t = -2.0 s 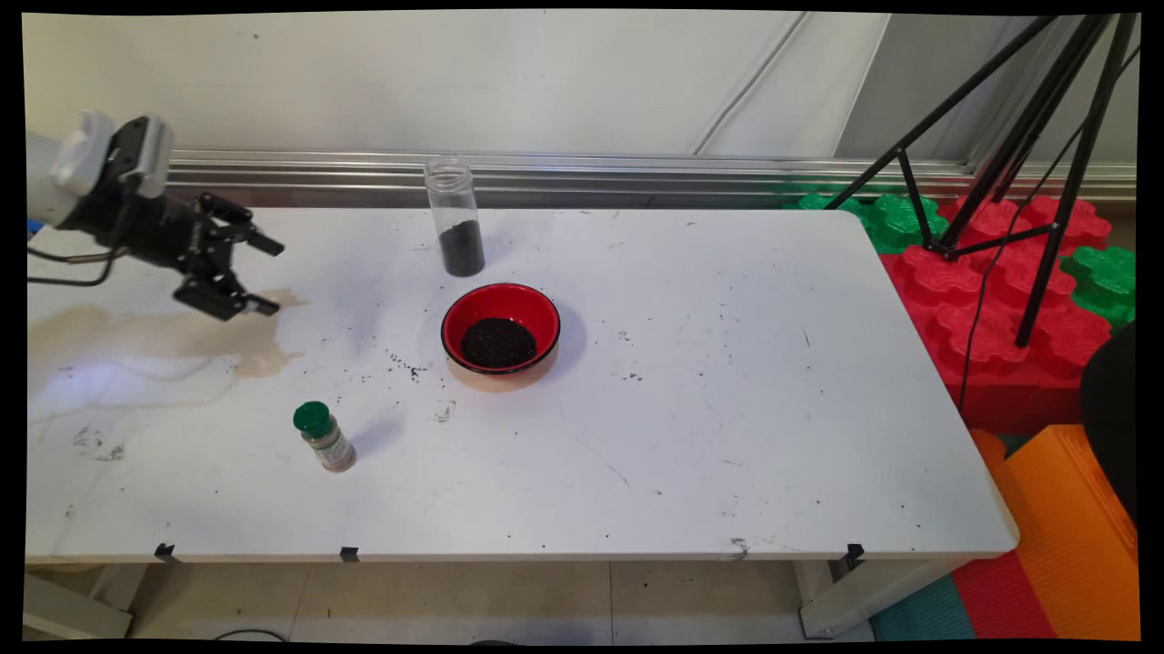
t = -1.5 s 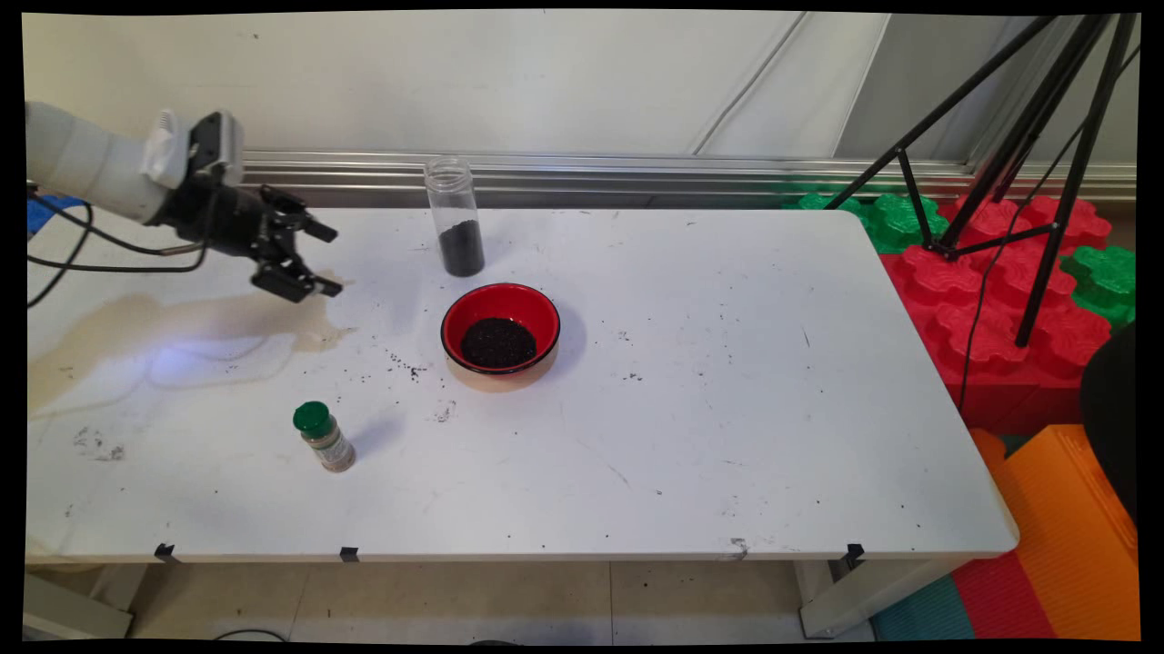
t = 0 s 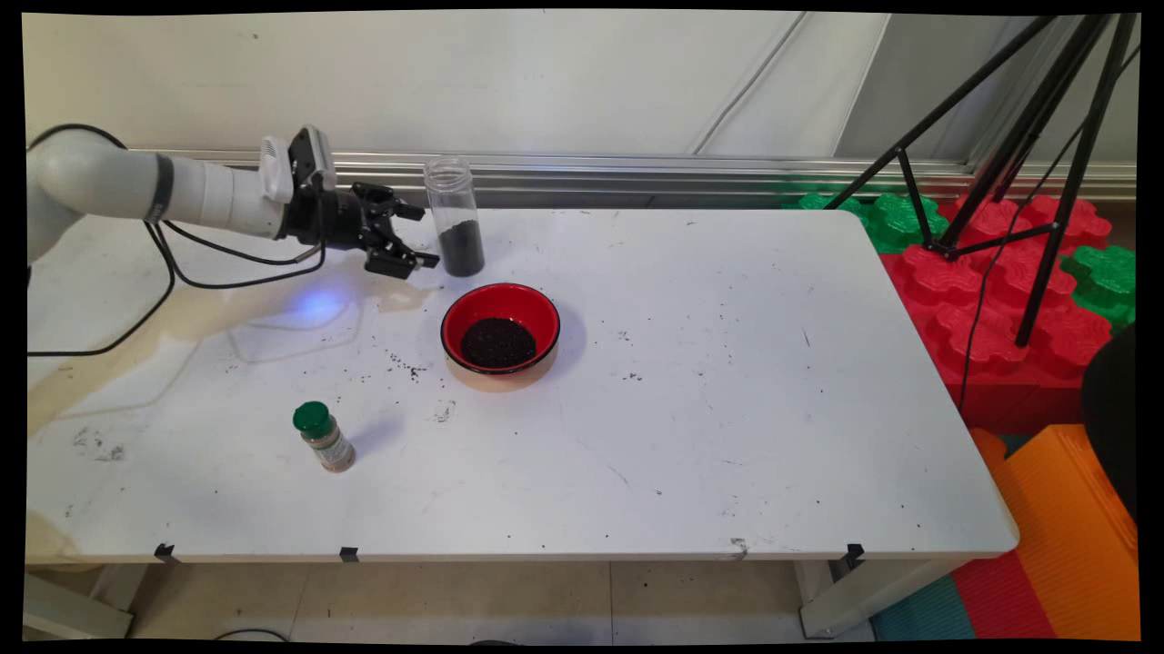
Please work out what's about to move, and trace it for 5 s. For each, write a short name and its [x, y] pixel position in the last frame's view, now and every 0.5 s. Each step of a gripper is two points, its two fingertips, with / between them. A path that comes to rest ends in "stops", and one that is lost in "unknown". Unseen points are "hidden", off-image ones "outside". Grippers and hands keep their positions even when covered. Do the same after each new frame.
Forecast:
clear jar of dark grains: [457, 218] [457, 218] [457, 218] [457, 218] [458, 219] [462, 220] [464, 218] [466, 214] [473, 222] [477, 234] [481, 244]
black two-finger gripper: [424, 213]/[438, 262] [434, 213]/[449, 261] [445, 214]/[460, 260] [453, 217]/[468, 262] [458, 220]/[471, 257] [464, 223]/[475, 247] [466, 221]/[477, 245] [467, 213]/[478, 243] [475, 213]/[482, 253] [482, 216]/[485, 267] [490, 221]/[487, 268]

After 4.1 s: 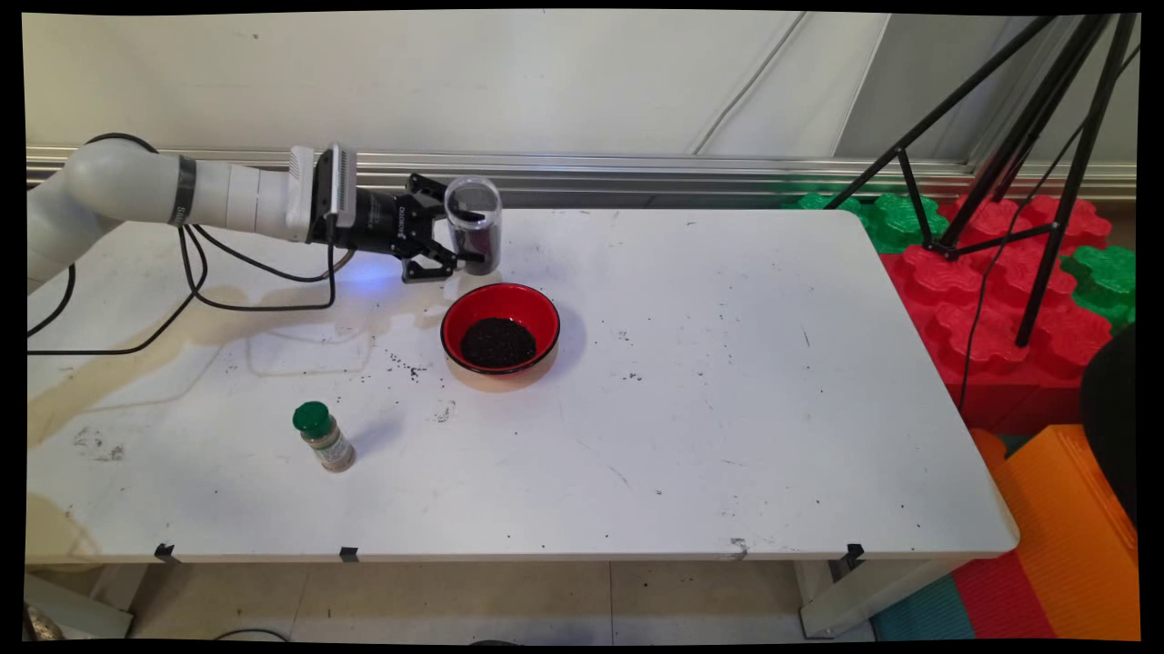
clear jar of dark grains: [475, 225] [478, 237] [481, 246] [486, 251] [490, 243] [493, 234] [499, 224] [507, 212] [512, 205] stops
black two-finger gripper: [478, 214]/[484, 258] [483, 216]/[486, 270] [492, 223]/[488, 266] [501, 225]/[491, 258] [508, 218]/[495, 244] [513, 209]/[501, 232] [520, 199]/[506, 219] [528, 187]/[513, 205] [533, 180]/[517, 196] stops

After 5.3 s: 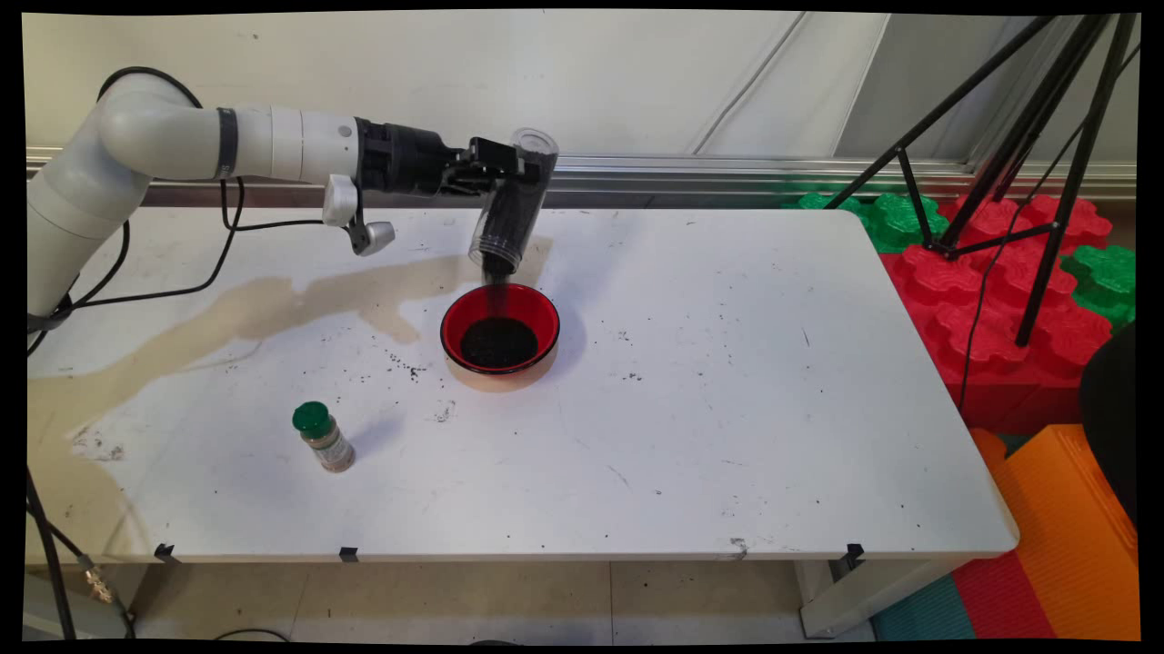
clear jar of dark grains: [515, 202] [515, 203] [515, 205] [515, 207] [516, 209] [517, 211] [518, 213] [516, 212] [509, 212] [501, 209] [489, 185]
black two-finger gripper: [536, 178]/[520, 193] [538, 180]/[521, 195] [539, 183]/[521, 198] [540, 185]/[522, 200] [540, 187]/[522, 202] [542, 189]/[524, 204] [542, 191]/[524, 205] [540, 189]/[521, 205] [530, 185]/[514, 207] [520, 179]/[506, 207] [498, 148]/[487, 191]

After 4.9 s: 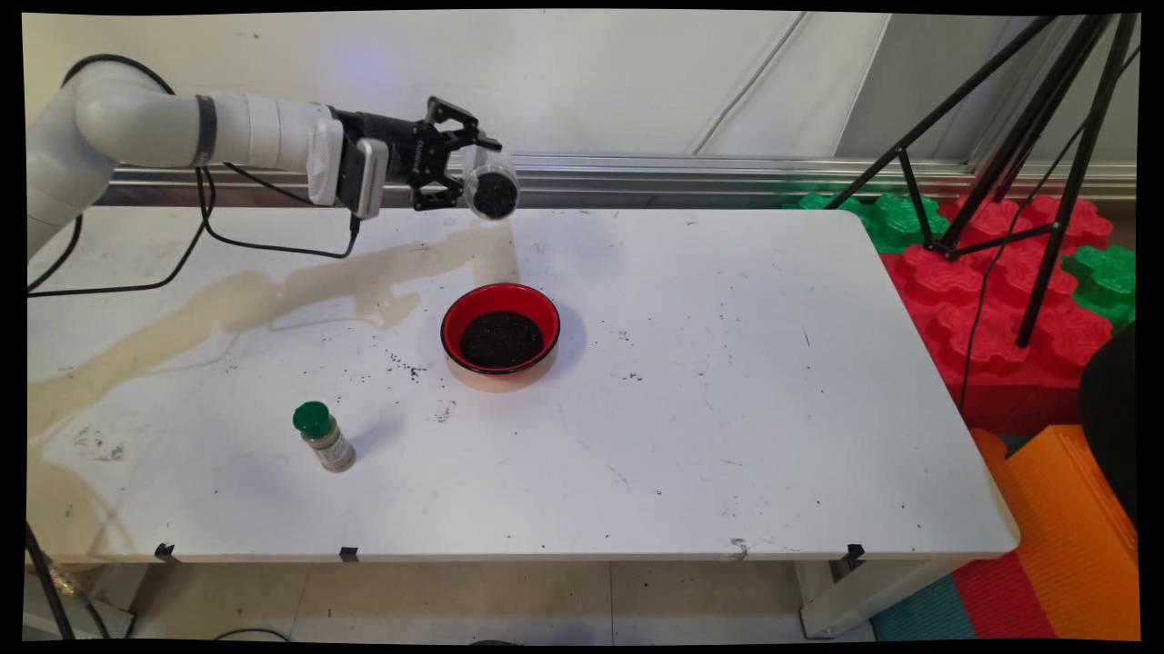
clear jar of dark grains: [489, 185] [484, 180] [489, 180] [499, 175] [513, 173] [520, 164] [509, 157] [478, 166] [450, 179] [434, 201] [417, 224]
black two-finger gripper: [500, 147]/[489, 189] [481, 152]/[476, 204] [489, 160]/[491, 211] [498, 167]/[501, 209] [508, 176]/[518, 212] [514, 173]/[525, 204] [507, 168]/[516, 197] [476, 176]/[487, 202] [448, 187]/[461, 211] [432, 209]/[444, 233] [415, 230]/[426, 255]

